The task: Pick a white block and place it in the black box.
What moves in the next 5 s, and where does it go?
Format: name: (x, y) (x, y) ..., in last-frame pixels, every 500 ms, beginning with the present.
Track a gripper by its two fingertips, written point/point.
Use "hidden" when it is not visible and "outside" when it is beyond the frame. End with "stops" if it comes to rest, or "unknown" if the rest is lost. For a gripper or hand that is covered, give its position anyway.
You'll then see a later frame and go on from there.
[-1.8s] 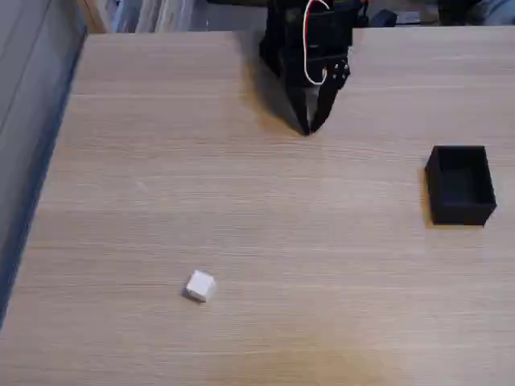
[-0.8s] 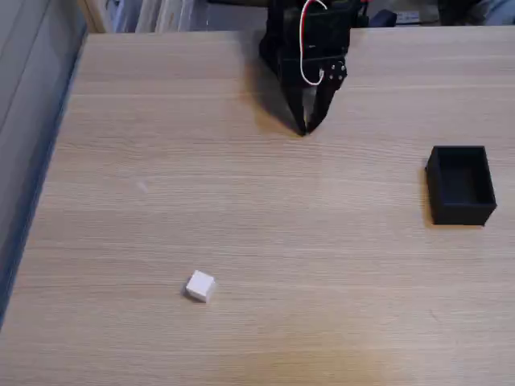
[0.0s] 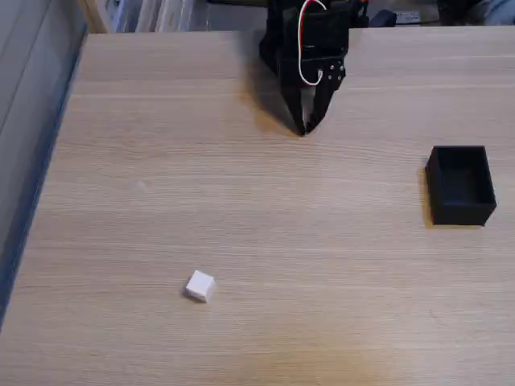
white block: (200, 286) (200, 286) (200, 286) (200, 286) (200, 286) (200, 286) (200, 286) (200, 286) (200, 286) (199, 285) (202, 272)
gripper: (306, 133)/(306, 133) (306, 134)/(306, 134) (308, 125)/(308, 125) (305, 137)/(306, 137) (263, 167)/(293, 177) (240, 203)/(270, 217) (222, 237)/(251, 252) (195, 263)/(225, 279) (187, 279)/(216, 295) (186, 288)/(216, 305) (187, 287)/(199, 293)

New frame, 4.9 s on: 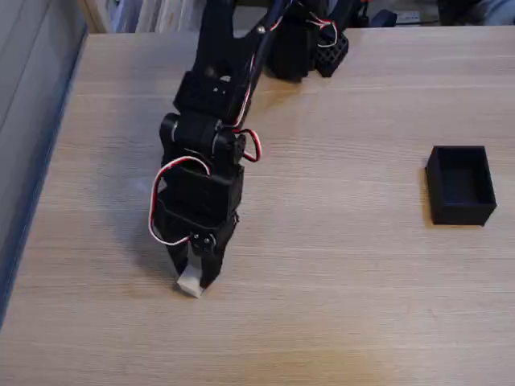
white block: (192, 281) (246, 233) (300, 185) (357, 143) (420, 111) (455, 119) (468, 140) (464, 178) (458, 190) (453, 195) (453, 195)
gripper: (187, 287)/(199, 293) (188, 272)/(200, 277) (269, 199)/(284, 201) (350, 148)/(365, 145) (421, 114)/(432, 107) (450, 129)/(460, 121) (464, 150)/(475, 142) (464, 162)/(483, 150) (438, 159)/(438, 159) (325, 147)/(325, 147) (307, 141)/(307, 141)

